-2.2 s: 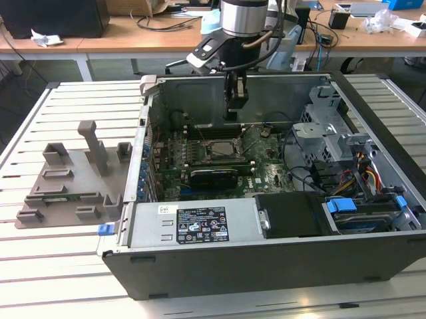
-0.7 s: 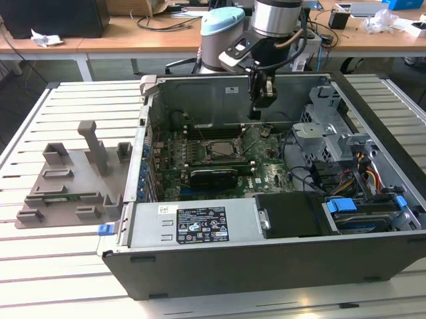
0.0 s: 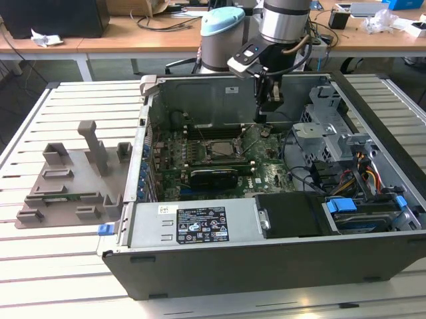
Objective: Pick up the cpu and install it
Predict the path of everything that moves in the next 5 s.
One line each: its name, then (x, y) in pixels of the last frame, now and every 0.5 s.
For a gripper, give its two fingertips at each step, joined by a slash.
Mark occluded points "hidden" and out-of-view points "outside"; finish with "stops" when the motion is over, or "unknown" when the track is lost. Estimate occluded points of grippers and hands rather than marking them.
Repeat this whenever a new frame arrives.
metal CPU socket cover frame: (248, 140) (248, 140) (247, 139) (245, 138) (243, 138) (240, 137) (238, 137) (235, 138) (228, 141) (224, 145) (222, 148)
gripper: (261, 126)/(261, 125) (265, 129)/(265, 129) (265, 133)/(265, 132) (263, 134)/(263, 134) (259, 134)/(259, 134) (256, 135)/(256, 135) (252, 135)/(252, 135) (245, 136)/(245, 136) (234, 139)/(234, 139) (218, 145)/(218, 145) (214, 150)/(214, 149)

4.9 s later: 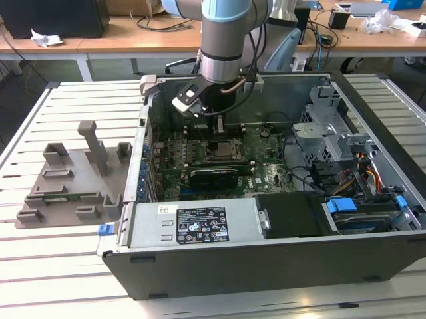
gripper: (214, 149)/(214, 149) (213, 150)/(213, 150) (219, 150)/(219, 150) (223, 147)/(223, 147) (224, 133)/(224, 133) (224, 125)/(224, 125) stops

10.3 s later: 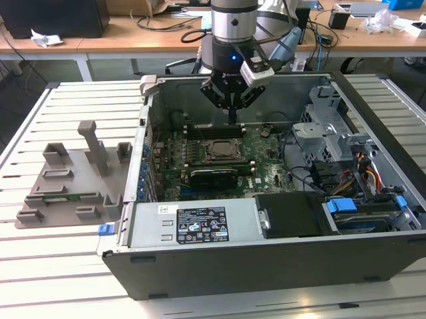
gripper: (233, 126)/(232, 126) (233, 124)/(232, 124) (233, 124)/(232, 124) (229, 124)/(229, 124) (222, 124)/(222, 124) (212, 124)/(212, 124) (208, 124)/(208, 124) (204, 125)/(204, 125) (201, 125)/(201, 125) (197, 125)/(197, 125) (193, 124)/(193, 124)

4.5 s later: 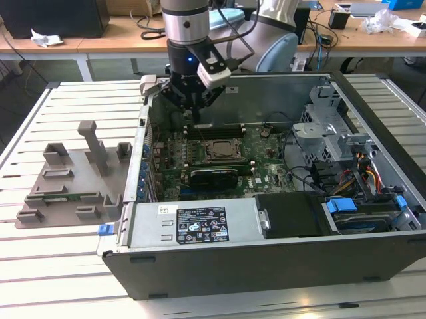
thin metal socket lever: (198, 130) (198, 130) (198, 130) (198, 130) (201, 129) (203, 129) (205, 128) (213, 132) (218, 134) stops
gripper: (197, 125)/(197, 125) (193, 124)/(193, 124) (191, 122)/(191, 122) (189, 122)/(189, 122) (193, 123)/(193, 123) (199, 123)/(198, 123) (202, 122)/(201, 122) (205, 122)/(204, 122) stops

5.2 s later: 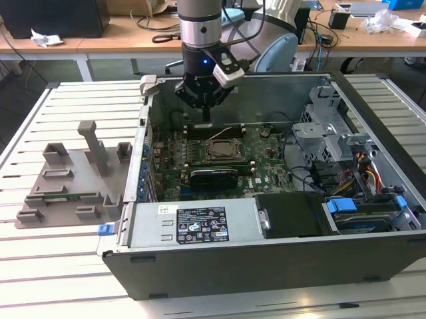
gripper: (208, 122)/(207, 122) (208, 123)/(207, 123) (208, 124)/(207, 124) (208, 125)/(207, 125) (208, 128)/(207, 128) (226, 140)/(225, 140) (227, 141)/(227, 141) (229, 141)/(229, 141) (231, 140)/(231, 140) (231, 138)/(231, 138) (232, 145)/(232, 145)

